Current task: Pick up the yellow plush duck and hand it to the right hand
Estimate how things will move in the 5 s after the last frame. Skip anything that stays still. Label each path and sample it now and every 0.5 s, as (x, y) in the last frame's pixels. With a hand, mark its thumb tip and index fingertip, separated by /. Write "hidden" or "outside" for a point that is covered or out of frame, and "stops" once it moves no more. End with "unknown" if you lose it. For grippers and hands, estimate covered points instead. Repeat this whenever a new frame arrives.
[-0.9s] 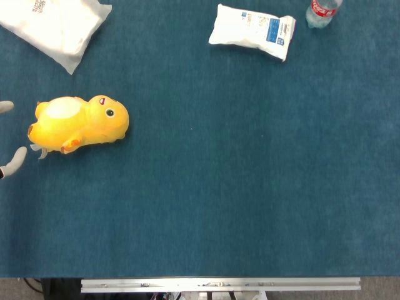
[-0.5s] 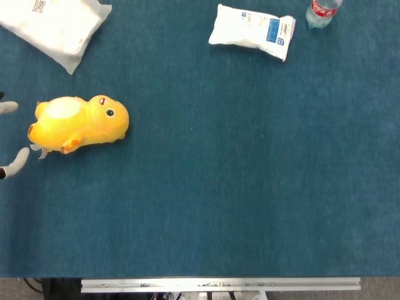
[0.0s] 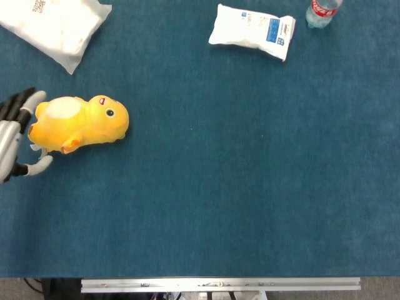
yellow plush duck: (79, 123) (79, 123) (83, 122) (96, 122) (113, 120) (143, 124) (170, 130) (183, 134) (188, 134) (202, 132) (243, 129)
left robot hand: (51, 158)/(44, 94) (60, 154)/(59, 94) (70, 149)/(70, 98) (82, 142)/(83, 102) (95, 138)/(101, 98) (126, 142)/(130, 100) (153, 147)/(156, 104) (166, 150)/(168, 106) (168, 152)/(170, 97) (151, 148)/(151, 82) (113, 139)/(107, 70)
right robot hand: outside outside outside outside (392, 139)/(394, 104) (332, 142)/(325, 91) (266, 145)/(252, 81) (231, 147)/(208, 84) (226, 146)/(200, 96) (240, 143)/(216, 99) (283, 145)/(261, 97)

